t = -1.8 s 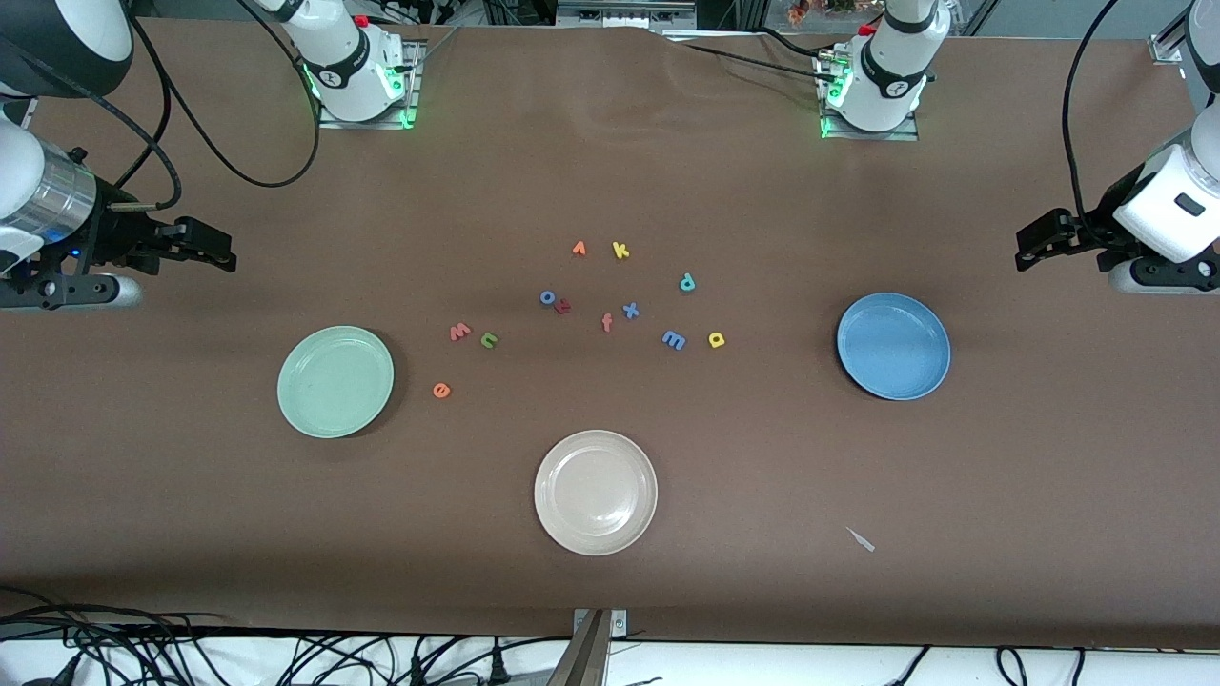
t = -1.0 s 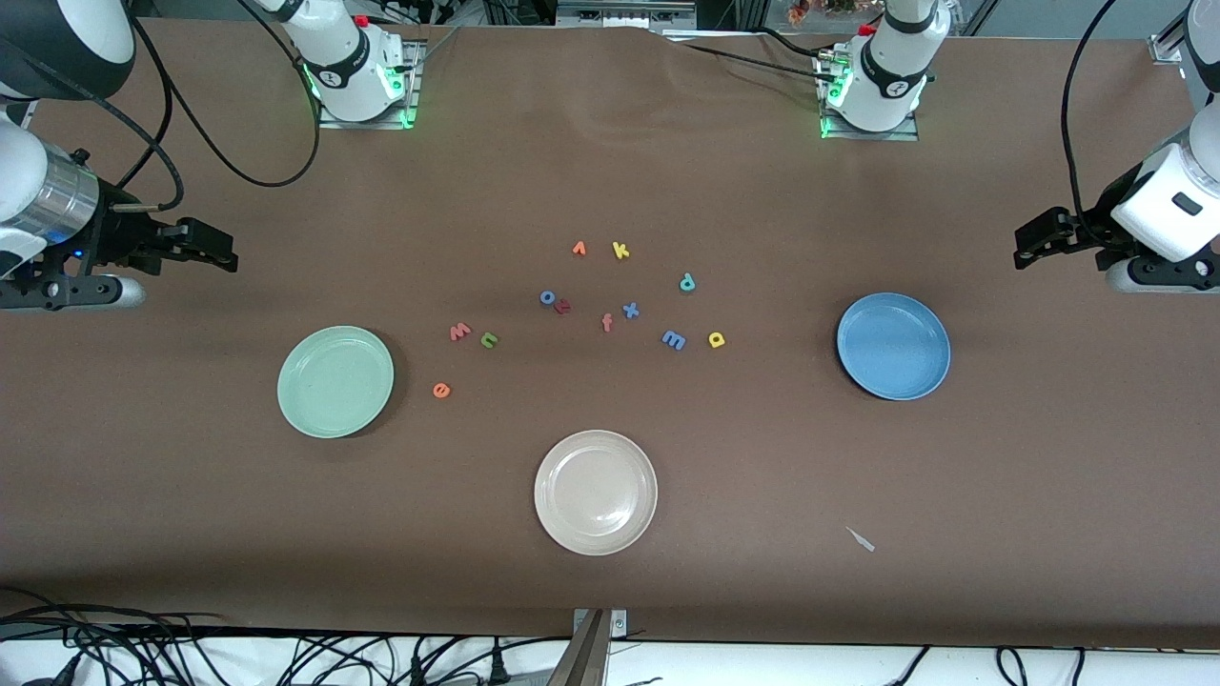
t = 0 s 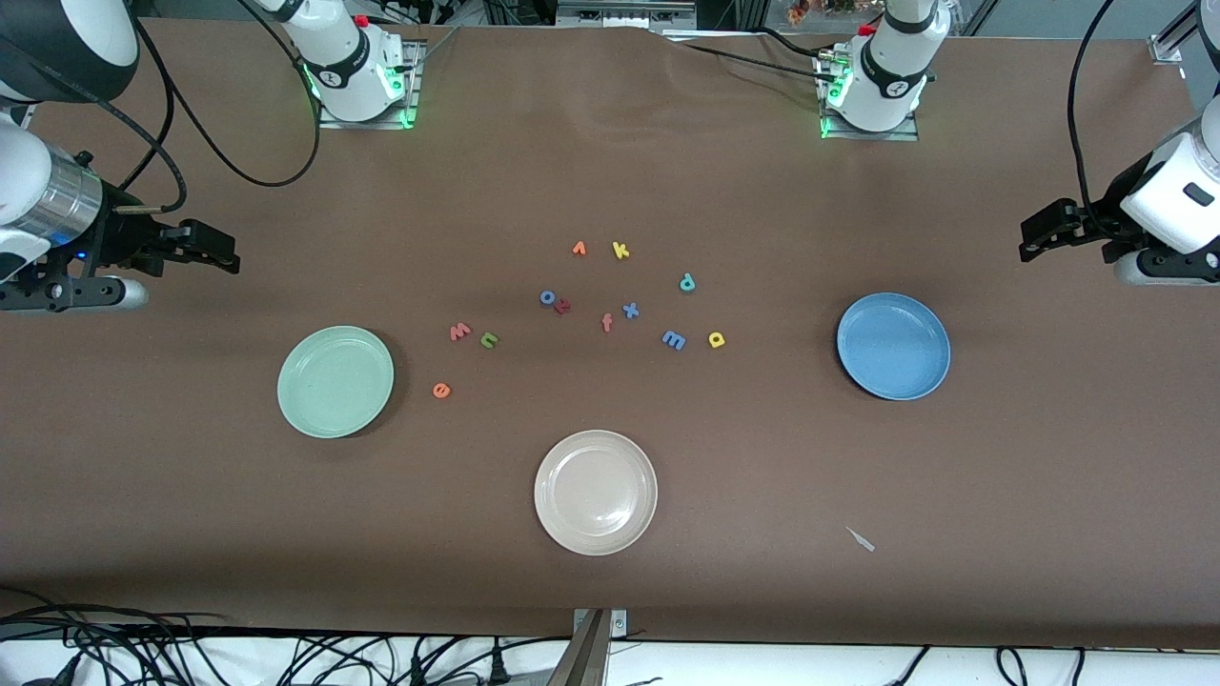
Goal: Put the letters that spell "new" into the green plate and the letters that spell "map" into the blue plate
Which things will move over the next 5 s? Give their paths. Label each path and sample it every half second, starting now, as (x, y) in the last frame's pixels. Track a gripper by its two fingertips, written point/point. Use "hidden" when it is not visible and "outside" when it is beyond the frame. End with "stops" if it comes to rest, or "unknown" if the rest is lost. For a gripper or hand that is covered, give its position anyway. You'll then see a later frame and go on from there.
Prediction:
robot's right gripper: (165, 270)/(235, 267) (166, 270)/(235, 267) (166, 270)/(236, 267) (168, 271)/(237, 268) (171, 273)/(239, 270) (167, 270)/(237, 267) (166, 269)/(236, 266) (159, 262)/(230, 259) (162, 256)/(232, 252) (196, 262)/(265, 259) (287, 272)/(351, 274)

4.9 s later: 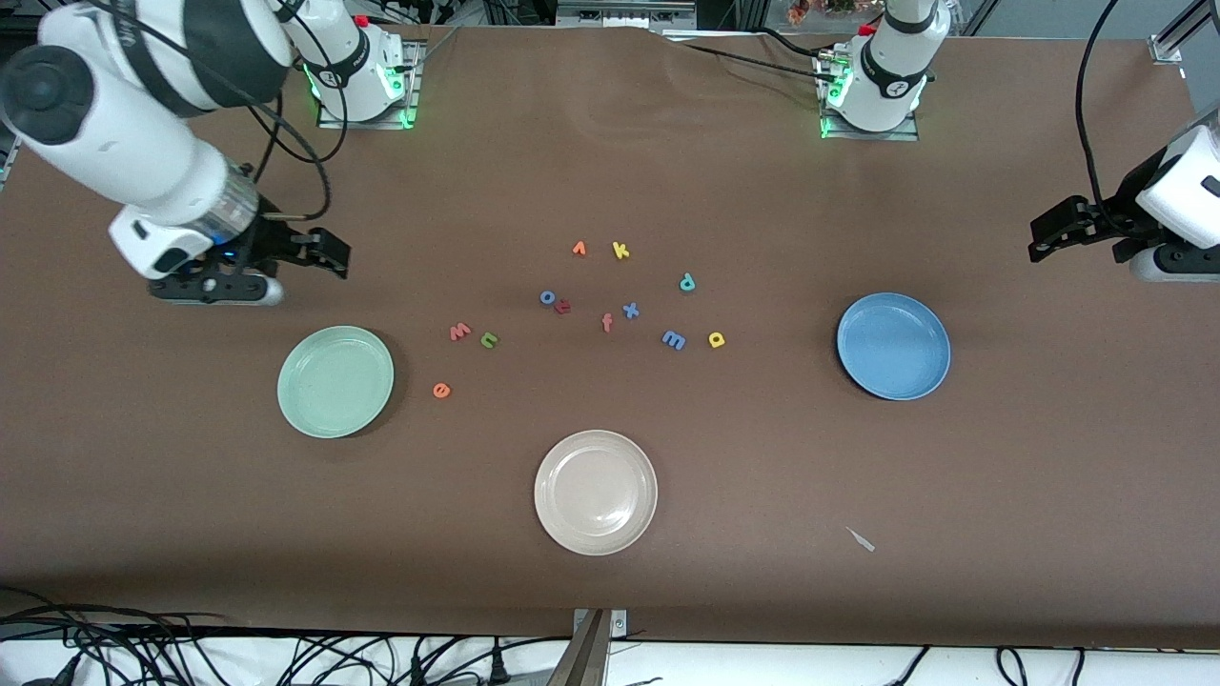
robot's left gripper: (1034, 253)/(1111, 253) (1033, 253)/(1111, 253) (1032, 253)/(1109, 253) (1032, 253)/(1109, 253) (1025, 251)/(1102, 252) (995, 249)/(1072, 252) (953, 245)/(1029, 250) (929, 246)/(1003, 253) (815, 272)/(883, 272) (709, 313)/(767, 301) (674, 332)/(722, 310)
robot's right gripper: (276, 271)/(340, 273) (351, 282)/(408, 287) (400, 276)/(452, 285) (417, 295)/(467, 304) (419, 310)/(465, 323) (424, 321)/(468, 335) (434, 325)/(474, 340) (437, 328)/(475, 342) (443, 332)/(474, 344) stops

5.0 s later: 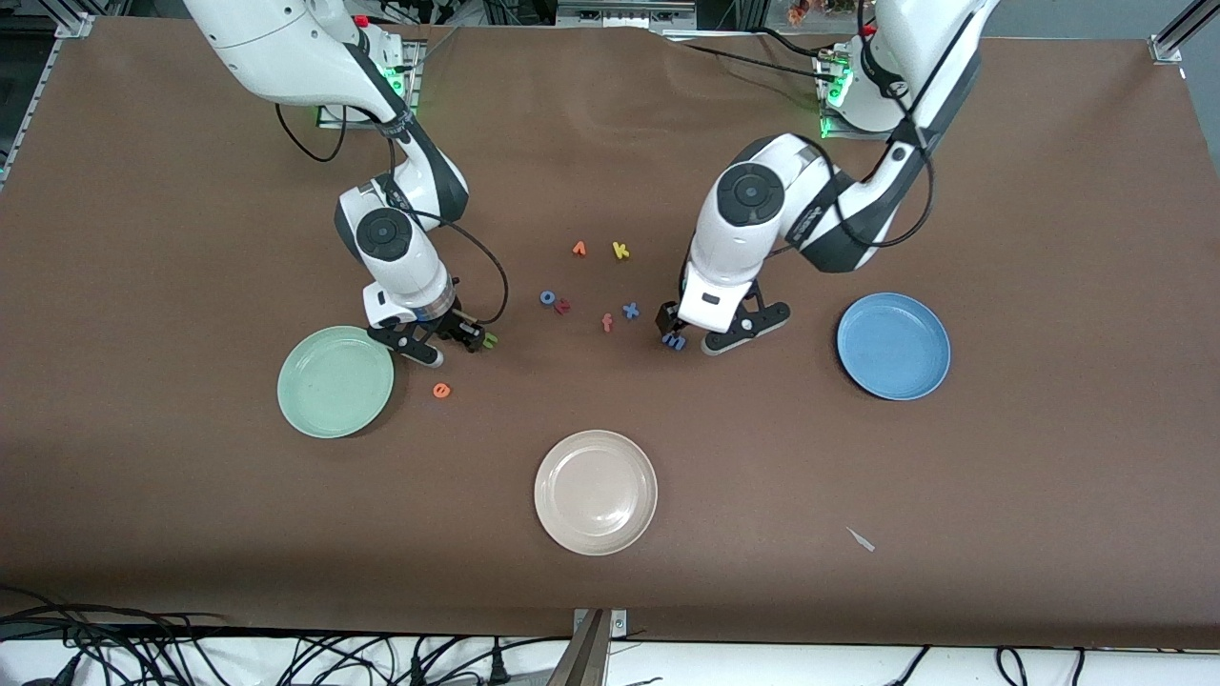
red letter w: (459, 332) (459, 332) (459, 332) (459, 332) (459, 332) (459, 332) (459, 332) (459, 332) hidden (329, 357) (324, 358)
robot's left gripper: (673, 332)/(721, 311) (657, 352)/(696, 323) (651, 359)/(686, 329) (649, 357)/(679, 332) (652, 353)/(677, 332) (653, 352)/(677, 332) (659, 350)/(673, 339) (662, 350)/(673, 342) (689, 357)/(701, 349) (735, 349)/(749, 342) (794, 355)/(809, 350)
robot's right gripper: (445, 336)/(472, 348) (445, 336)/(470, 349) (442, 328)/(467, 345) (442, 325)/(467, 342) (450, 324)/(474, 342) (452, 324)/(474, 341) (458, 330)/(468, 337) (445, 330)/(457, 337) (372, 342)/(387, 346) (316, 354)/(332, 355) (314, 356)/(330, 356)

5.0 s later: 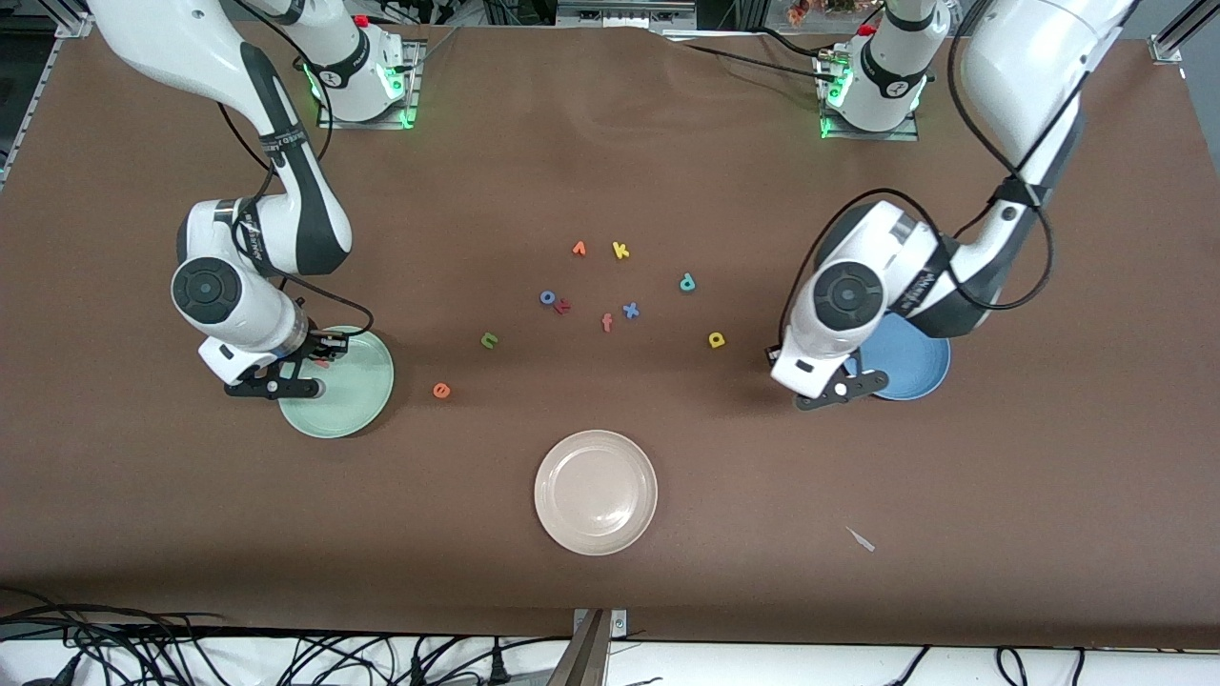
robot's left gripper: (796, 356)/(812, 351) (881, 358)/(898, 356) (891, 363)/(906, 362) (869, 354)/(914, 354) (800, 348)/(852, 345) (703, 325)/(753, 317) (691, 346)/(736, 337) (698, 339)/(738, 331) (703, 336)/(731, 331) stops
robot's right gripper: (313, 356)/(330, 356) (323, 353)/(362, 356) (391, 350)/(427, 362) (412, 369)/(445, 384) (419, 386)/(452, 401) (426, 390)/(453, 403) (435, 393)/(448, 399) (430, 390)/(444, 395) (369, 386)/(384, 389) (346, 372)/(370, 376) (403, 356)/(431, 365)

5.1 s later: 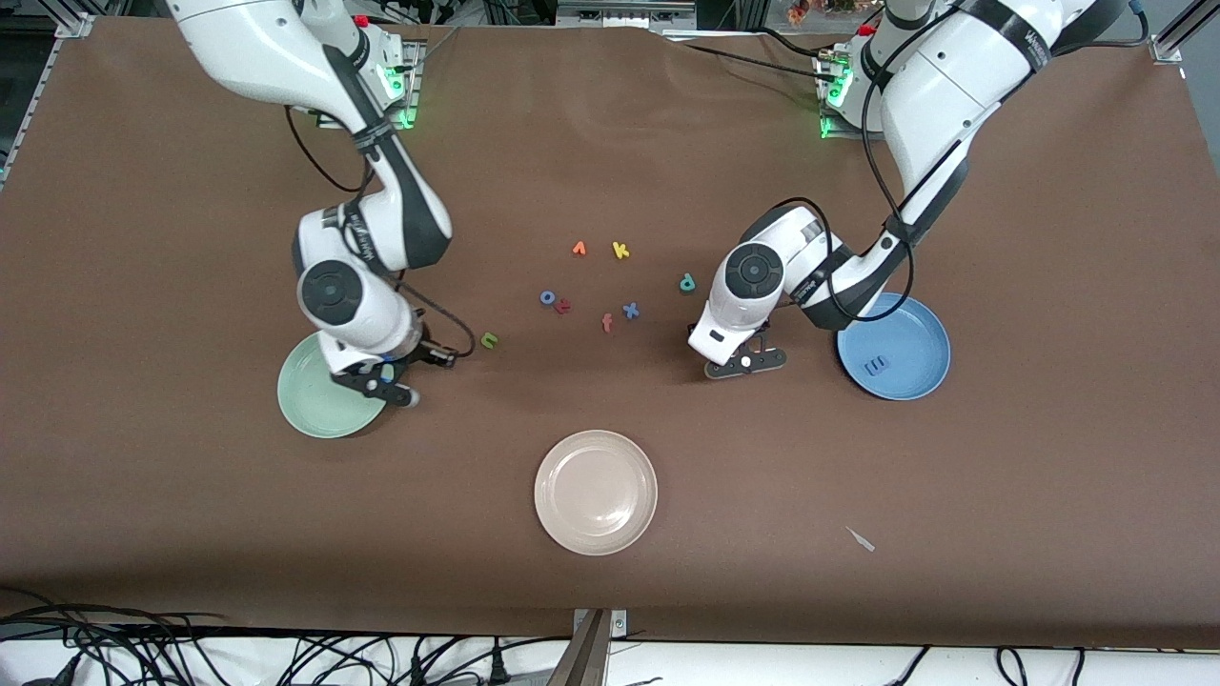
green letter n: (488, 339) (488, 339) (488, 339) (488, 339) hidden hidden hidden (358, 358) (352, 362) stops
robot's left gripper: (714, 339)/(728, 336) (766, 337)/(781, 335) (833, 339)/(849, 341) (884, 342)/(900, 344) (881, 341)/(904, 344) (839, 332)/(891, 339) (765, 308)/(817, 309) (691, 272)/(741, 268) (668, 271)/(715, 261) (660, 277)/(703, 268) (667, 282)/(696, 277)
robot's right gripper: (420, 352)/(448, 362) (483, 336)/(509, 348) (485, 334)/(510, 346) (481, 333)/(508, 345) (478, 334)/(504, 346) (483, 339)/(495, 344) (457, 346)/(470, 351) (378, 357)/(393, 359) (335, 359)/(372, 362) (316, 357)/(372, 362) (250, 340)/(318, 340)

